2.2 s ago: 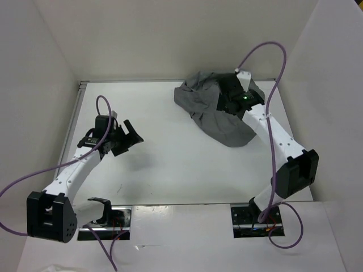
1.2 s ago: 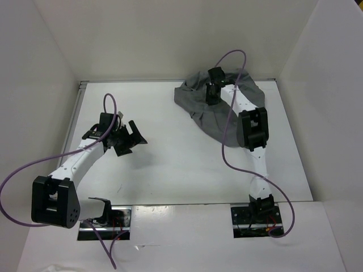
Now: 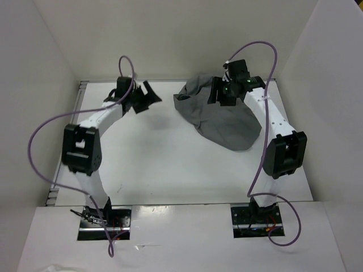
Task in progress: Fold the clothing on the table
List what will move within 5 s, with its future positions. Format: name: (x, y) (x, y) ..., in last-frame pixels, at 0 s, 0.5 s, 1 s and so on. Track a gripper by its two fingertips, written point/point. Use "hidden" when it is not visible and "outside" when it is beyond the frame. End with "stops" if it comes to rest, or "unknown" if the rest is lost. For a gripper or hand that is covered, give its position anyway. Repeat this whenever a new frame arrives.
gray pleated skirt: (222, 112) (222, 112) (210, 117) (196, 124) (199, 135) (201, 144) (198, 145) (196, 141) (198, 131) (197, 110) (187, 76)
robot's left gripper: (149, 108)/(161, 100) (173, 104)/(183, 97) (171, 109)/(171, 109) (156, 141)/(156, 141) (156, 143)/(156, 143) (156, 134)/(156, 134) (154, 133)/(154, 133) (151, 132)/(151, 132) (151, 127)/(151, 127) (154, 113)/(154, 113) (138, 34)/(138, 34)
robot's right gripper: (209, 102)/(220, 104) (212, 107)/(224, 109) (215, 107)/(228, 109) (204, 119)/(214, 121) (215, 155)/(223, 157) (193, 111)/(204, 111) (184, 120)/(194, 119) (188, 128)/(190, 128) (200, 101)/(200, 101) (207, 101)/(207, 101) (219, 45)/(219, 45)

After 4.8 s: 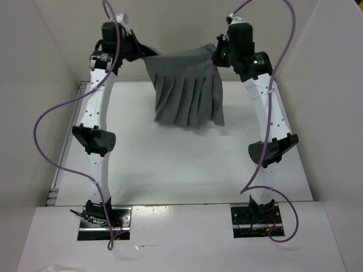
gray pleated skirt: (187, 85) (183, 88) (176, 127) (184, 131) (189, 133) (189, 133) (189, 137) (189, 152) (189, 158) stops
robot's left gripper: (146, 51)/(146, 51) (140, 71)/(140, 71) (142, 70)/(142, 70) (137, 75)/(150, 68) (144, 109)/(158, 105) (152, 107)/(162, 105) (164, 103)/(164, 103) (159, 124)/(159, 124) (146, 125)/(156, 120) (152, 124)/(157, 121) (160, 124)/(160, 124)
robot's right gripper: (214, 58)/(214, 58) (211, 77)/(211, 77) (226, 82)/(226, 82) (218, 90)/(229, 92) (214, 99)/(225, 100) (213, 107)/(225, 108) (214, 113)/(226, 114) (218, 146)/(218, 146) (209, 136)/(211, 136) (230, 113)/(232, 114) (224, 114)/(230, 117)

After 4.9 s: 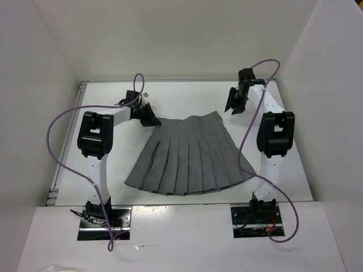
gray pleated skirt: (189, 157) (188, 155) (188, 154) (190, 114) (193, 56) (187, 102) (183, 138) (183, 134) (184, 131) stops
robot's left gripper: (161, 124)/(161, 124) (160, 122)/(160, 122) (160, 121)/(160, 121) (159, 109)/(159, 109) (148, 45)/(148, 45) (151, 148)/(151, 148) (146, 133)/(146, 133) (150, 119)/(150, 119) (152, 115)/(157, 113) (141, 101)/(154, 96) (149, 113)/(161, 109)
robot's right gripper: (226, 112)/(232, 114) (217, 118)/(223, 120) (214, 115)/(219, 118) (218, 105)/(218, 105) (230, 41)/(230, 41) (214, 150)/(214, 150) (219, 136)/(219, 136) (216, 123)/(216, 123) (216, 117)/(220, 118) (225, 129)/(241, 136) (219, 142)/(235, 149)

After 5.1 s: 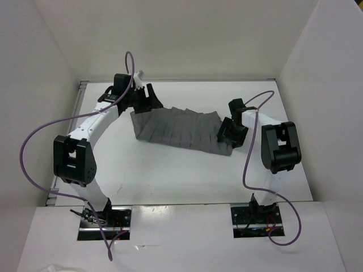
gray pleated skirt: (183, 130) (179, 129) (182, 127) (186, 125) (187, 126) (187, 127) (182, 127) (174, 128) (171, 128) stops
robot's left gripper: (152, 110)/(163, 106) (184, 126)/(184, 126) (185, 132)/(185, 132) (196, 140)/(196, 140) (184, 116)/(187, 117) (147, 123)/(147, 123) (154, 127)/(154, 127) (153, 126)/(154, 126) (145, 106)/(151, 104) (157, 126)/(159, 125) (139, 114)/(148, 110)
robot's right gripper: (220, 142)/(232, 147) (219, 141)/(219, 141) (219, 141)/(219, 141) (219, 121)/(219, 121) (220, 123)/(220, 123) (207, 118)/(207, 118) (179, 118)/(179, 118) (157, 122)/(164, 123) (194, 94)/(199, 95) (205, 104)/(210, 107) (209, 105)/(215, 108)

